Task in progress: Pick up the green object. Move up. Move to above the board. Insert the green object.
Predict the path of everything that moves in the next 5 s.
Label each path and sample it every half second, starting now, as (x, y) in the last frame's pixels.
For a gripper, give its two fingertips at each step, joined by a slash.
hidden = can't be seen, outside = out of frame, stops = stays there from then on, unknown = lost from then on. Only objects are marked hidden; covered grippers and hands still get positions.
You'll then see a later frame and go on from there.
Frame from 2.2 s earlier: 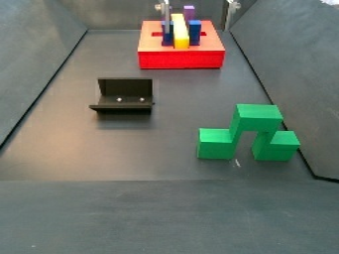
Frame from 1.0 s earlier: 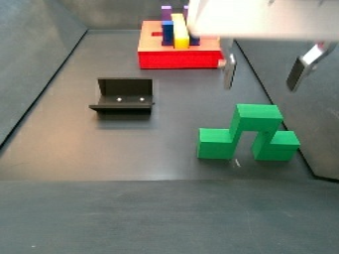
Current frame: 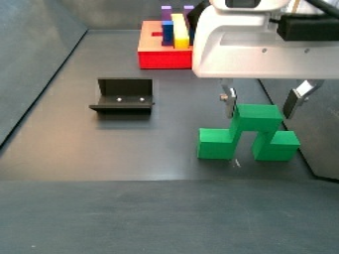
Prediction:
green arch-shaped block: (249, 135) (249, 135) (254, 135) (256, 136) (253, 134) (257, 116) (273, 63) (277, 10) hidden hidden hidden
gripper: (228, 113)/(283, 114) (229, 124)/(282, 125) (244, 124)/(268, 125) (243, 124)/(267, 125) (242, 124)/(266, 124) (241, 108)/(266, 109) (268, 38)/(301, 39) outside outside outside outside

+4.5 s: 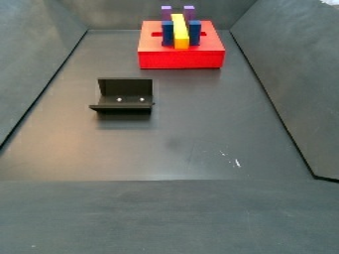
green arch-shaped block: hidden hidden hidden hidden (175, 3) (180, 5) (180, 7) (181, 8) (181, 8) (180, 9) (179, 14)
gripper: outside outside outside outside outside outside outside outside outside outside (171, 2)/(185, 3)

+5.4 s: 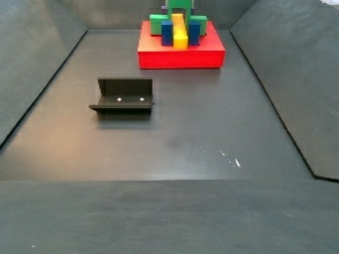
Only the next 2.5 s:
green arch-shaped block: (179, 18) (179, 19) (179, 20) (180, 20) (180, 25) (180, 29)
gripper: (171, 6)/(184, 6) (171, 8)/(184, 9) (171, 8)/(184, 9) (172, 8)/(185, 8) (173, 13)/(186, 14) (172, 24)/(184, 24)

